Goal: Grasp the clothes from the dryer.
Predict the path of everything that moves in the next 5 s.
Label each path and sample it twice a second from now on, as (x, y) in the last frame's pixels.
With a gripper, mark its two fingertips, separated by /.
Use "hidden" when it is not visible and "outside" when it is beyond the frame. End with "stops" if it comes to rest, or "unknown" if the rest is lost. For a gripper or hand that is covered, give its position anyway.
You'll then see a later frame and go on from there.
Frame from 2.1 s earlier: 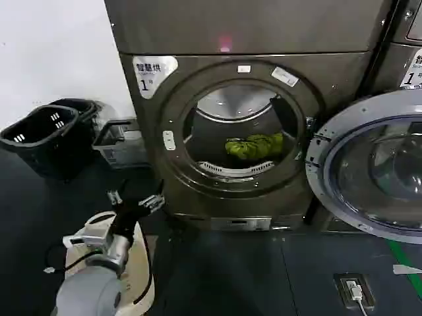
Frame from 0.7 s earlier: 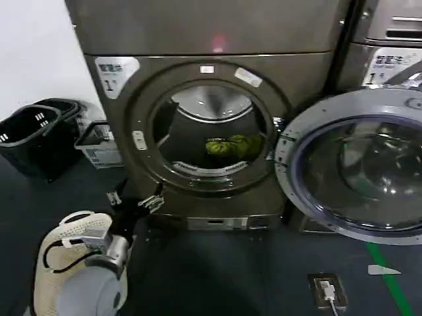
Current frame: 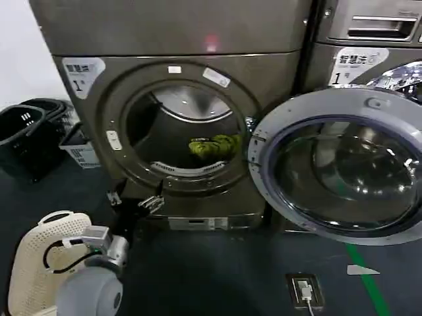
yellow-green garment: (216, 147) (207, 147) (202, 147) (201, 155) (199, 163) (197, 171) (194, 180) stops
black two-finger gripper: (127, 178)/(162, 180) (127, 178)/(162, 180) (127, 178)/(162, 180) (127, 178)/(162, 180) (127, 178)/(162, 180) (127, 178)/(162, 180) (127, 178)/(163, 180) (134, 172)/(168, 174) (143, 163)/(174, 167) (152, 154)/(180, 159) (167, 159)/(190, 164)

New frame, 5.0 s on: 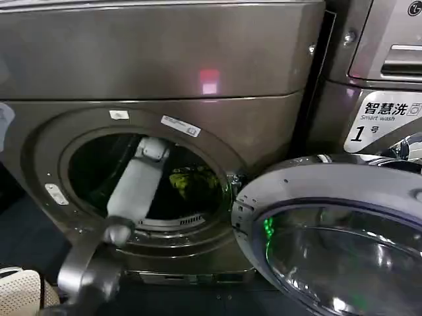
yellow-green garment: (194, 182) (194, 182) (194, 182) (194, 182) (195, 183) (195, 184) (194, 185) (192, 181) (189, 173) (185, 166) (185, 166)
black two-finger gripper: (167, 159)/(190, 164) (176, 172)/(198, 170) (180, 185)/(199, 176) (184, 196)/(200, 184) (185, 197)/(200, 186) (187, 196)/(197, 189) (189, 193)/(195, 188) (188, 183)/(193, 181) (185, 169)/(190, 168) (183, 155)/(187, 155) (183, 155)/(187, 155)

